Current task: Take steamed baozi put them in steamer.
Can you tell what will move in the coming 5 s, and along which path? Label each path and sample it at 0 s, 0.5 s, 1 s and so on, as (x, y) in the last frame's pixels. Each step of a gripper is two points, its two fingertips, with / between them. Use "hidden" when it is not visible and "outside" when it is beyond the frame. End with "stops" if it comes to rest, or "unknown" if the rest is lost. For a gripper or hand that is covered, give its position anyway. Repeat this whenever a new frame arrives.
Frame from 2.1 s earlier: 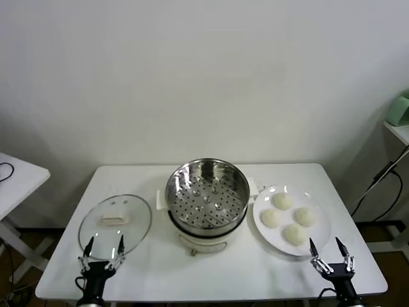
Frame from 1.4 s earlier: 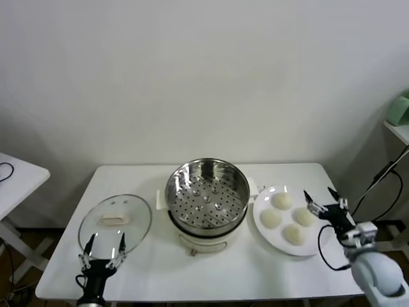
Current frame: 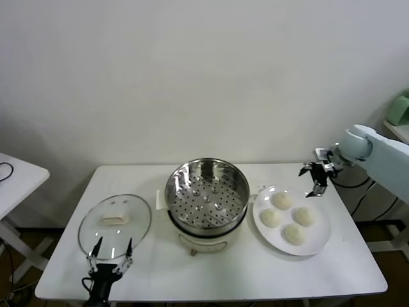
white baozi: (282, 201) (282, 201) (282, 201) (282, 201) (282, 201) (282, 199) (275, 194) (250, 182) (224, 170) (209, 174) (206, 180)
robot's left gripper: (102, 236)/(131, 238) (102, 240)/(131, 242) (103, 241)/(131, 243) (102, 241)/(131, 243) (103, 242)/(131, 244) (103, 242)/(131, 245) stops
robot's right gripper: (298, 179)/(305, 200) (287, 188)/(294, 207) (284, 191)/(292, 210) (282, 192)/(289, 210) (283, 192)/(289, 208) (283, 193)/(288, 206) (283, 178)/(290, 191) (256, 144)/(266, 157) (213, 154)/(227, 163) (200, 173)/(215, 177) (200, 176)/(214, 180)

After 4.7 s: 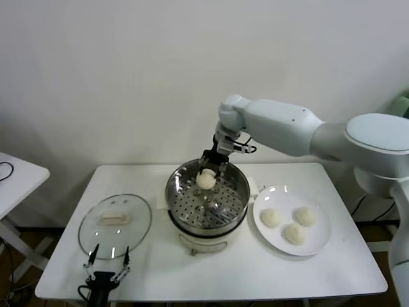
white baozi: (271, 218) (271, 218) (271, 218) (271, 218) (271, 218) (271, 218) (271, 218) (269, 218) (272, 215) (274, 183) (237, 165)
robot's right gripper: (201, 176)/(215, 180) (198, 173)/(215, 178) (197, 163)/(219, 172) (246, 153)/(268, 168) (275, 172)/(286, 194) (275, 196)/(283, 218) (268, 204)/(276, 225) (267, 209)/(274, 228) (271, 208)/(278, 223) (271, 171)/(280, 187) (227, 155)/(234, 173)

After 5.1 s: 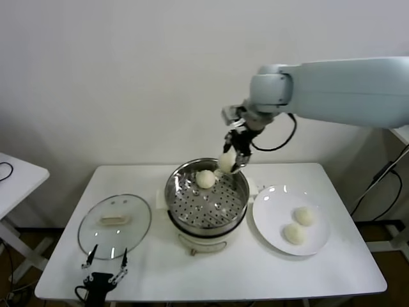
white baozi: (228, 162) (207, 180) (187, 198) stops
white baozi: (295, 234) (295, 234) (295, 234) (295, 234) (295, 234) (295, 234) (295, 234) (295, 234) (295, 233) (295, 226) (287, 201)
robot's right gripper: (217, 158)/(224, 176) (188, 178)/(195, 194) (183, 190)/(190, 206) (183, 186)/(193, 208) (245, 171)/(258, 193) (290, 196)/(303, 220) (295, 215)/(306, 238) (293, 221)/(303, 244) (291, 224)/(300, 246) (292, 224)/(300, 241) (285, 191)/(296, 207)

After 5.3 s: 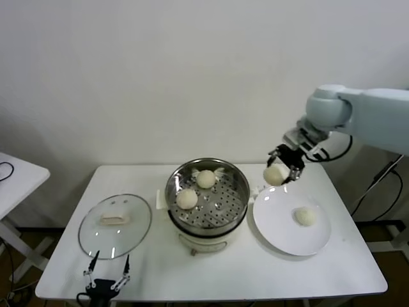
white baozi: (274, 175) (237, 185) (215, 209) (213, 212) (210, 215) stops
white baozi: (305, 216) (305, 216) (305, 216) (305, 216) (305, 216) (305, 216) (305, 216) (305, 216) (303, 204) (300, 193) (285, 182)
robot's right gripper: (266, 168)/(281, 185) (224, 182)/(246, 192) (204, 208)/(225, 211) (198, 213)/(222, 216) (218, 180)/(244, 189) (282, 177)/(302, 196) (308, 195)/(321, 217) (307, 204)/(316, 226) (305, 210)/(311, 227) (305, 202)/(310, 215) (286, 167)/(292, 181)

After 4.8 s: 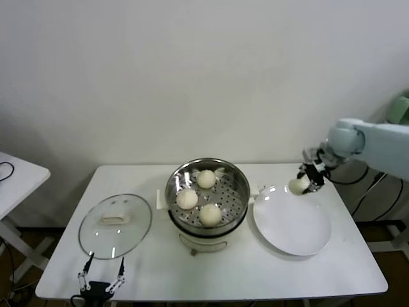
white baozi: (298, 185) (265, 177) (239, 182) (230, 190) (228, 193) stops
robot's left gripper: (94, 252)/(123, 256) (96, 251)/(125, 254) (96, 251)/(124, 255) (94, 252)/(123, 255) (94, 251)/(122, 254) (94, 247)/(123, 251) (96, 244)/(125, 248) (96, 242)/(125, 246) (96, 241)/(125, 245) (91, 233)/(119, 240) (91, 225)/(109, 236)
robot's right gripper: (297, 180)/(303, 194) (264, 164)/(270, 179) (238, 176)/(244, 192) (230, 184)/(236, 199) (228, 178)/(236, 201) (237, 148)/(239, 173) (252, 122)/(240, 146) (284, 119)/(259, 134) (335, 188)/(309, 190) (343, 218)/(319, 215) (342, 228)/(319, 224)

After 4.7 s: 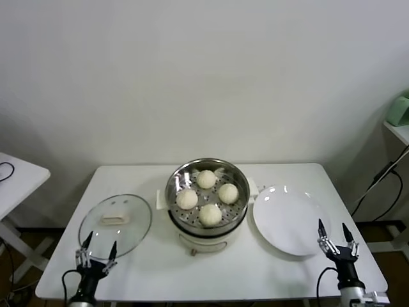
glass lid with cream handle: (115, 227) (115, 227) (115, 227) (115, 227) (115, 227) (112, 225) (109, 223) (98, 209) (101, 191) (127, 184) (162, 187)
robot's left gripper: (92, 231)/(116, 240) (94, 220)/(109, 231) (102, 212)/(113, 224) (104, 207)/(113, 221) (105, 202)/(114, 215) (108, 204)/(113, 211) (106, 205)/(107, 206) (94, 192)/(95, 193) (89, 168)/(90, 170) (114, 161)/(115, 162) (158, 163)/(159, 165)
robot's right gripper: (342, 224)/(318, 220) (344, 230)/(320, 224) (347, 234)/(324, 227) (349, 234)/(325, 227) (349, 235)/(326, 228) (349, 235)/(325, 228) (349, 233)/(326, 227) (347, 232)/(323, 226) (343, 235)/(318, 230) (339, 236)/(315, 231) (339, 237)/(315, 233)

